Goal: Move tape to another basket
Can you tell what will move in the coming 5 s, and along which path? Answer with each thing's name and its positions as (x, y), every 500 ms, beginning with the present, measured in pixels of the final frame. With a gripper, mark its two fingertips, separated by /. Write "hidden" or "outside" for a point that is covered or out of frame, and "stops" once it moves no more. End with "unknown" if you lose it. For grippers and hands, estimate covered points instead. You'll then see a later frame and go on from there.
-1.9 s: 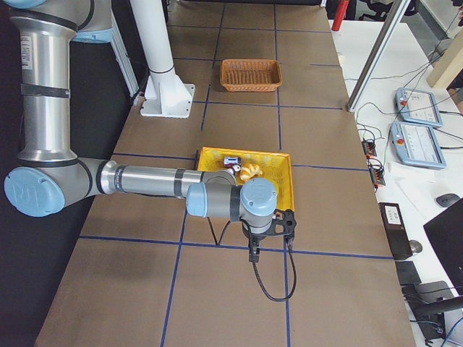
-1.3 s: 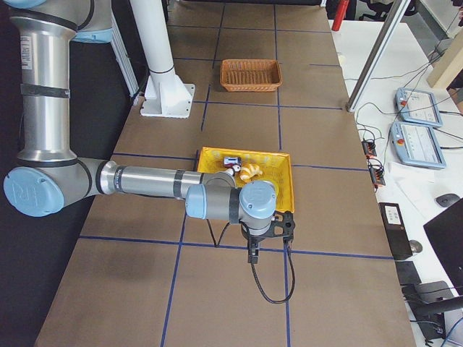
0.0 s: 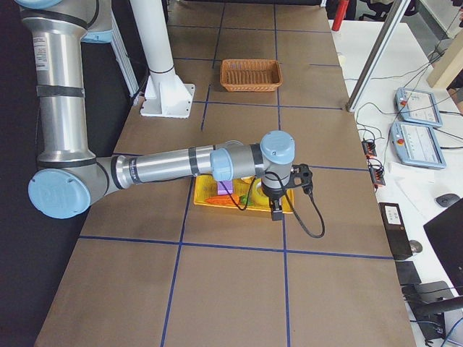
yellow tape roll: (265, 194) (265, 194) (265, 194) (265, 194) (265, 194) (265, 194) (265, 194) (267, 192) (271, 189) (278, 166) (281, 141)
robot's right gripper: (268, 198)/(271, 222) (275, 174)/(279, 196) (273, 169)/(275, 190) (271, 176)/(273, 195) (270, 182)/(271, 201) (268, 187)/(268, 206) (265, 190)/(266, 208) (265, 193)/(266, 204) (268, 192)/(268, 196) (275, 174)/(275, 178) (281, 139)/(281, 143)

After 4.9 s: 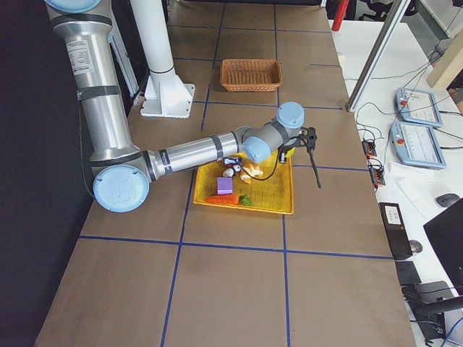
yellow tape roll: (284, 150) (276, 118) (268, 87) (258, 65) (245, 56) (233, 47) (228, 42) (223, 38) (219, 38) stops
robot's left gripper: outside (266, 6)/(265, 10) (264, 21)/(265, 22) (260, 26)/(263, 23) (253, 30)/(256, 21) (242, 29)/(247, 16) (229, 30)/(235, 13) (223, 33)/(229, 15) (221, 34)/(227, 16) (220, 35)/(226, 18) (220, 30)/(221, 27)
robot's right gripper: (281, 150)/(281, 154) (277, 114)/(276, 118) (269, 92)/(268, 96) (257, 76)/(256, 80) (245, 65)/(244, 69) (233, 58)/(232, 62) (226, 49)/(226, 53) (223, 47)/(222, 50) (218, 46)/(217, 50) (217, 46)/(216, 49) (219, 41)/(217, 53)

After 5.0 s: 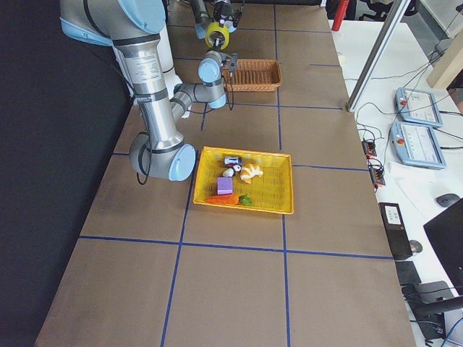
yellow tape roll: (217, 35) (223, 35) (229, 34) (237, 44) (245, 54) (245, 61) (245, 68) (245, 74) stops
robot's left gripper: (220, 30)/(221, 27) (221, 28)/(221, 28) (232, 29)/(232, 29) (242, 42)/(242, 42) (248, 56)/(248, 56) (248, 67)/(248, 67) (245, 76)/(245, 76) (249, 69)/(248, 73) (260, 42)/(257, 49) (267, 21)/(264, 27) (268, 6)/(265, 13)
robot's right gripper: (219, 41)/(217, 53) (220, 38)/(217, 56) (228, 41)/(225, 60) (250, 54)/(248, 74) (265, 78)/(265, 97) (268, 108)/(270, 125) (268, 132)/(273, 149) (266, 139)/(272, 157) (260, 165)/(268, 184) (254, 204)/(261, 227) (255, 213)/(260, 238)

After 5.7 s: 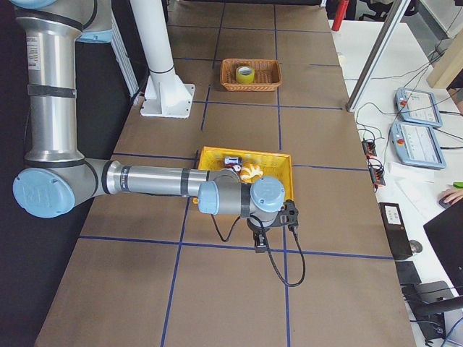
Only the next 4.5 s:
robot's right gripper: (255, 219)/(258, 245) (254, 223)/(257, 249) (255, 225)/(257, 251) (257, 225)/(258, 252) (264, 220)/(264, 247) stops

